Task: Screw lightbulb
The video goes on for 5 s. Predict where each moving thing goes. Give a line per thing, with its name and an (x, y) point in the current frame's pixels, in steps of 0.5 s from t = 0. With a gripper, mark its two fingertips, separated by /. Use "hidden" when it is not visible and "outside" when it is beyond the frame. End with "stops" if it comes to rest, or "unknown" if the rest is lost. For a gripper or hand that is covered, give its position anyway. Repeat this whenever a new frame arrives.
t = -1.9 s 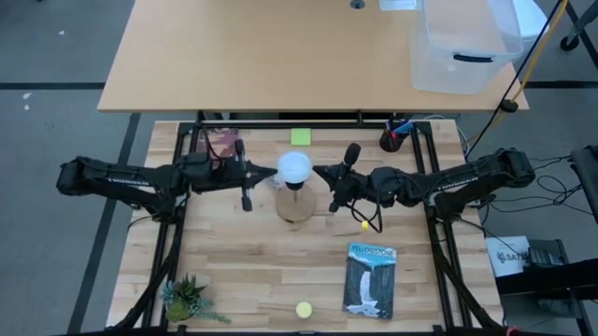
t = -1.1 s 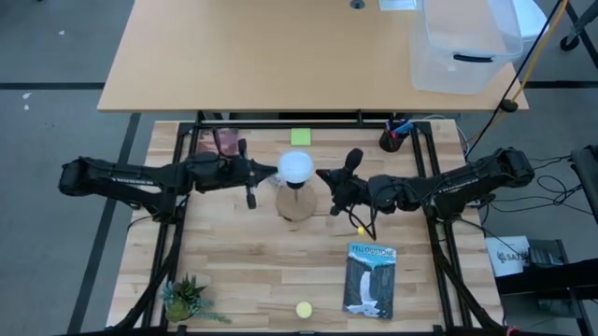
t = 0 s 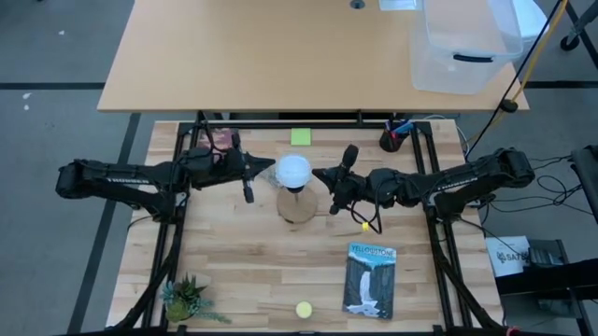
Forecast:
robot's left gripper: (274, 161)/(274, 161) (267, 160)/(267, 160) (254, 164)/(254, 164) (265, 179)/(265, 179) (277, 184)/(277, 186) (283, 180)/(285, 189) (286, 183)/(289, 191) (287, 185)/(289, 194) (286, 182)/(289, 192) (280, 176)/(283, 187) (273, 168)/(275, 177)
robot's right gripper: (312, 171)/(312, 171) (315, 202)/(315, 202) (327, 190)/(327, 190) (320, 197)/(320, 197) (305, 194)/(310, 180) (290, 187)/(297, 171) (285, 181)/(290, 168) (288, 181)/(291, 170) (290, 189)/(294, 172) (302, 189)/(306, 171) (309, 186)/(312, 175)

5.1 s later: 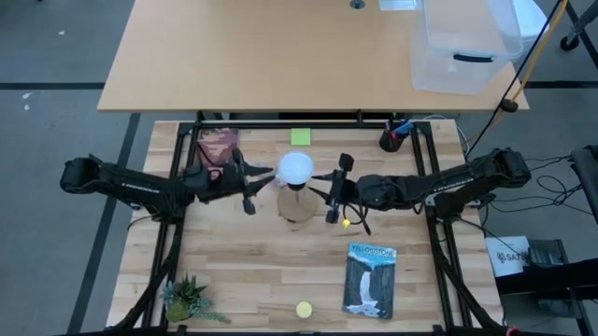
robot's left gripper: (273, 169)/(275, 176) (277, 165)/(277, 165) (274, 159)/(274, 159) (274, 161)/(274, 161) (275, 165)/(275, 165) (277, 169)/(277, 169) (279, 172)/(279, 172) (283, 182)/(283, 182) (271, 162)/(271, 162) (279, 159)/(279, 159) (281, 165)/(281, 165)
robot's right gripper: (309, 186)/(312, 178) (312, 181)/(312, 181) (316, 175)/(316, 175) (315, 175)/(315, 175) (315, 170)/(315, 170) (315, 168)/(315, 168) (314, 165)/(314, 165) (314, 162)/(314, 162) (315, 169)/(315, 169) (313, 176)/(313, 176) (313, 169)/(313, 169)

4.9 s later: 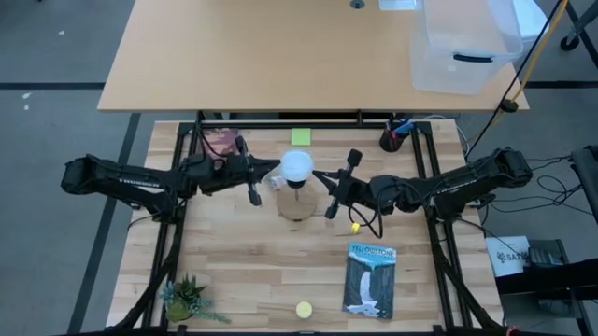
robot's left gripper: (281, 164)/(281, 164) (282, 175)/(282, 175) (274, 167)/(274, 167) (279, 158)/(279, 158) (280, 164)/(280, 164) (281, 181)/(281, 181) (273, 159)/(273, 159) (278, 159)/(278, 159) (281, 176)/(281, 176) (274, 164)/(274, 164) (277, 157)/(277, 157)

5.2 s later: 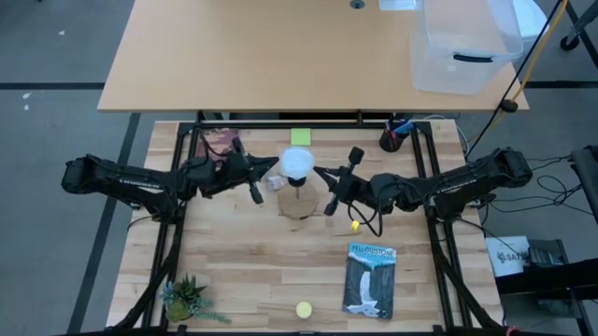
robot's left gripper: (278, 159)/(278, 159) (280, 169)/(280, 169) (279, 175)/(279, 175) (274, 152)/(274, 152) (280, 156)/(280, 156) (282, 171)/(282, 171) (280, 174)/(280, 174) (273, 152)/(273, 152) (278, 155)/(278, 155) (279, 163)/(279, 163) (280, 172)/(280, 172)
robot's right gripper: (314, 167)/(314, 167) (315, 159)/(315, 159) (316, 155)/(316, 155) (313, 174)/(313, 173) (312, 168)/(312, 168) (313, 159)/(313, 159) (318, 155)/(318, 155) (316, 174)/(316, 174) (312, 170)/(312, 170) (314, 160)/(314, 160) (314, 155)/(314, 155)

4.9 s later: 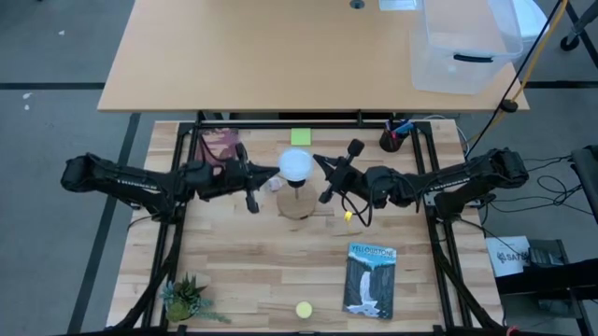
robot's left gripper: (280, 171)/(280, 171) (276, 164)/(276, 164) (277, 153)/(277, 153) (279, 157)/(279, 157) (280, 160)/(280, 161) (280, 161)/(280, 161) (278, 158)/(278, 158) (280, 166)/(280, 166) (281, 184)/(281, 184) (272, 172)/(272, 172) (273, 157)/(273, 157)
robot's right gripper: (314, 156)/(314, 156) (315, 158)/(315, 158) (303, 179)/(303, 179) (302, 176)/(302, 176) (304, 177)/(304, 177) (304, 189)/(304, 189) (310, 175)/(310, 175) (313, 168)/(313, 168) (312, 164)/(312, 164) (313, 180)/(313, 180) (308, 177)/(308, 177)

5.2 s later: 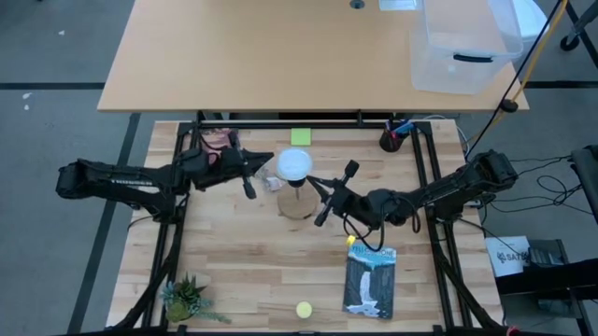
robot's left gripper: (274, 156)/(274, 156) (278, 163)/(278, 163) (285, 176)/(285, 176) (275, 159)/(275, 159) (280, 154)/(280, 154) (281, 161)/(281, 161) (282, 179)/(282, 179) (277, 176)/(277, 176) (277, 154)/(277, 154) stops
robot's right gripper: (308, 176)/(308, 176) (308, 172)/(308, 172) (310, 170)/(310, 170) (310, 177)/(310, 177) (308, 175)/(308, 175) (311, 170)/(311, 170) (312, 161)/(312, 161) (312, 164)/(312, 164) (309, 173)/(309, 173) (305, 180)/(305, 180) (306, 175)/(306, 175)

